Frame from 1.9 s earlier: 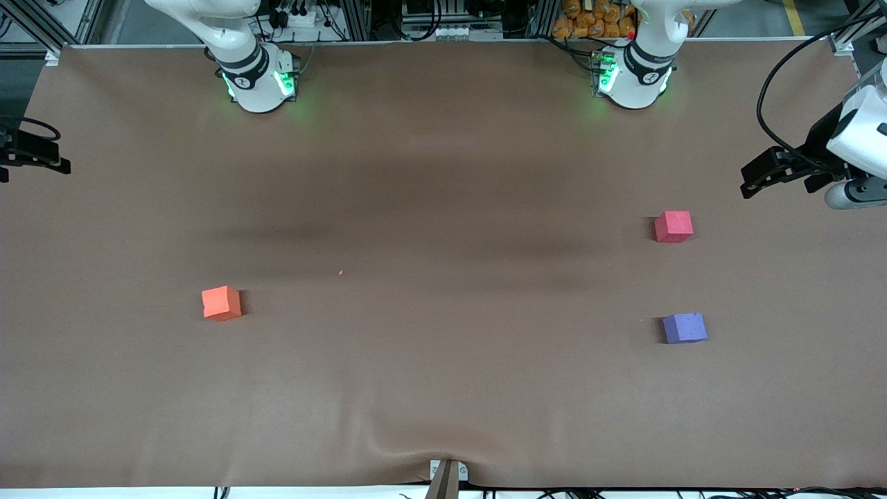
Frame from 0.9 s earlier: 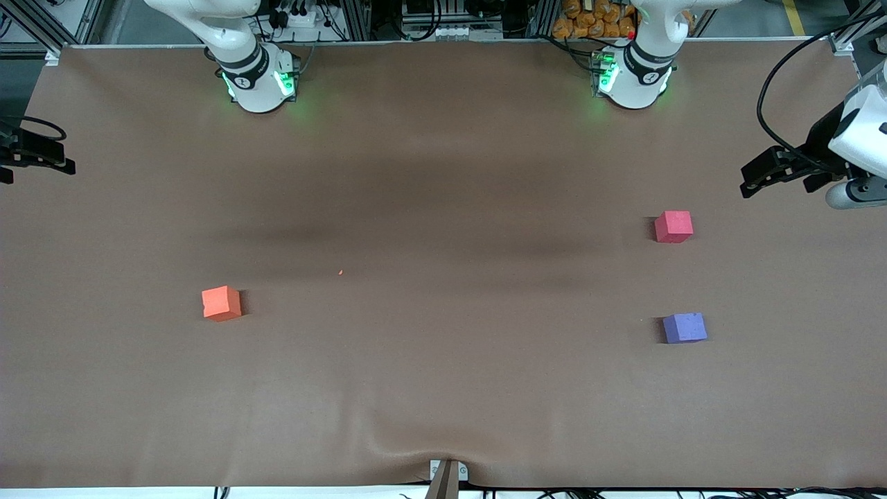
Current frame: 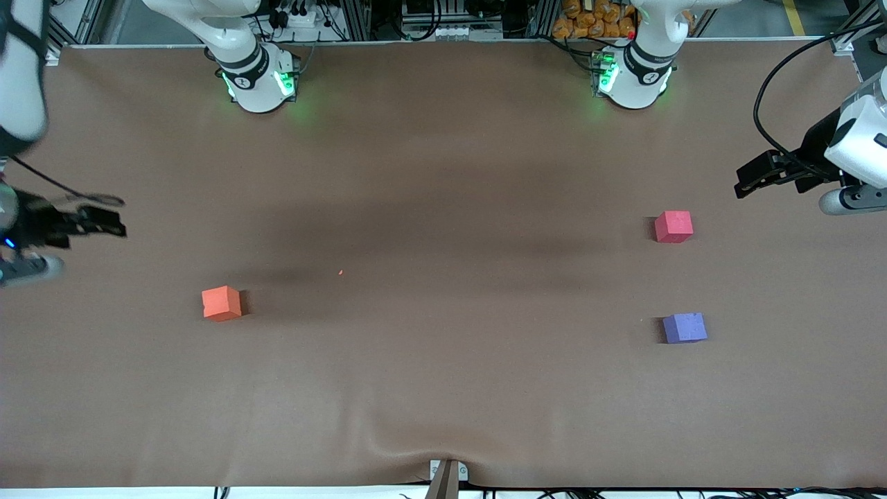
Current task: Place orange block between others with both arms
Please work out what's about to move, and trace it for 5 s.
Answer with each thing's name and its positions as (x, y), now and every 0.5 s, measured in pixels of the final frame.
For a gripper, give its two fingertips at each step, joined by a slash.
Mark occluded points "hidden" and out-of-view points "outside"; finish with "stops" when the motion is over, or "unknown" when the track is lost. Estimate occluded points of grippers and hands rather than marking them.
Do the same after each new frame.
orange block: (222, 302) (222, 302) (222, 302) (222, 302) (222, 302) (222, 302) (238, 304) (280, 309) (363, 291) (453, 257) (477, 243)
robot's left gripper: (739, 194)/(795, 188) (746, 192)/(802, 186) (752, 190)/(808, 184) (749, 187)/(806, 181) (750, 186)/(806, 179) (750, 186)/(806, 179) (750, 184)/(808, 180) (770, 180)/(828, 176) stops
robot's right gripper: (69, 242)/(121, 231) (117, 293)/(162, 283) (159, 307)/(199, 298) (189, 317)/(226, 308) (196, 313)/(232, 304) (202, 308)/(237, 299) (211, 306)/(232, 300) (233, 321)/(254, 315) (350, 288)/(371, 285) (450, 251)/(470, 248) (470, 237)/(490, 234)

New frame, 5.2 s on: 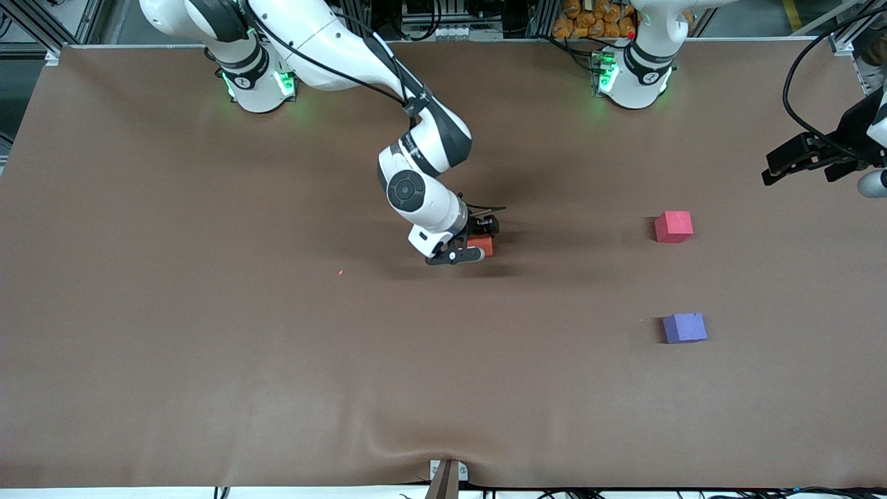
robot's left gripper: (766, 181)/(824, 177) (766, 182)/(823, 177) (759, 184)/(816, 179) (749, 187)/(805, 184) (741, 195)/(795, 193) (721, 194)/(775, 193) (635, 209)/(685, 217) (519, 226)/(560, 239) (469, 229)/(507, 239) (463, 238)/(498, 248) (457, 236)/(491, 248)
robot's right gripper: (466, 238)/(492, 234) (457, 247)/(492, 243) (392, 253)/(432, 249) (265, 209)/(311, 207) (143, 174)/(197, 171) (57, 179)/(112, 171) (51, 179)/(110, 171) stops

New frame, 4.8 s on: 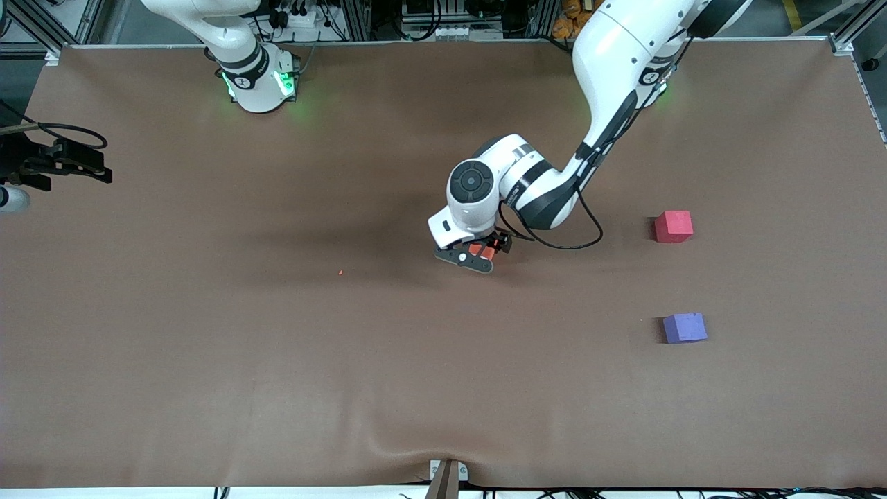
orange block: (482, 247) (482, 247) (482, 247) (482, 247) (482, 249) (511, 268) (591, 278) (665, 279) (686, 281) (680, 281) (678, 281)
robot's left gripper: (460, 237)/(495, 248) (457, 237)/(491, 249) (459, 238)/(493, 251) (461, 239)/(494, 253) (464, 241)/(494, 254) (486, 262)/(507, 269) (586, 284)/(609, 284) (667, 285)/(690, 282) (680, 286)/(701, 284) (672, 286)/(693, 286) (670, 286)/(691, 285)
robot's right gripper: (52, 184)/(108, 177) (53, 185)/(109, 177) (53, 185)/(109, 177) (53, 185)/(109, 177) (53, 185)/(109, 177) (50, 184)/(107, 177) (45, 182)/(101, 176) (41, 182)/(97, 176) (33, 180)/(89, 176) stops

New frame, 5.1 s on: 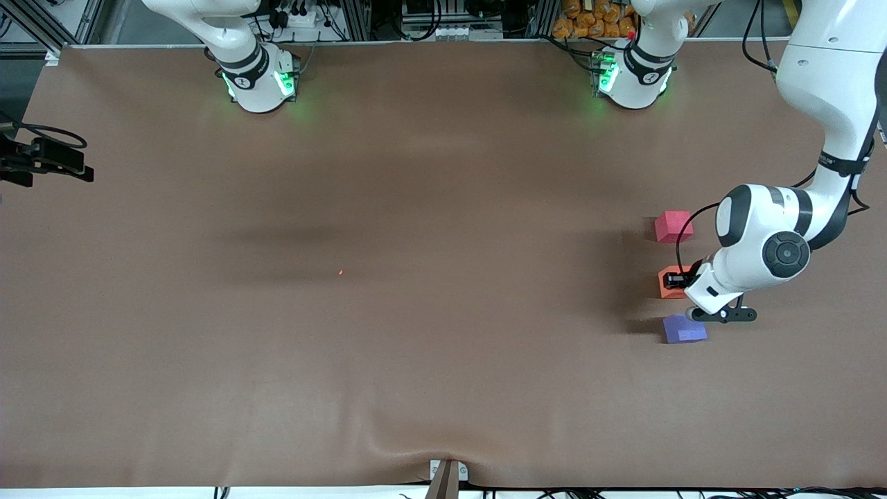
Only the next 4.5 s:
robot's left gripper: (670, 286)/(690, 285) (669, 284)/(690, 284) (670, 286)/(702, 284) (684, 302)/(724, 301) (739, 312)/(789, 308) (775, 248)/(835, 241) (774, 219)/(833, 213) (780, 192)/(840, 185) (772, 168)/(831, 162) (774, 159)/(833, 153)

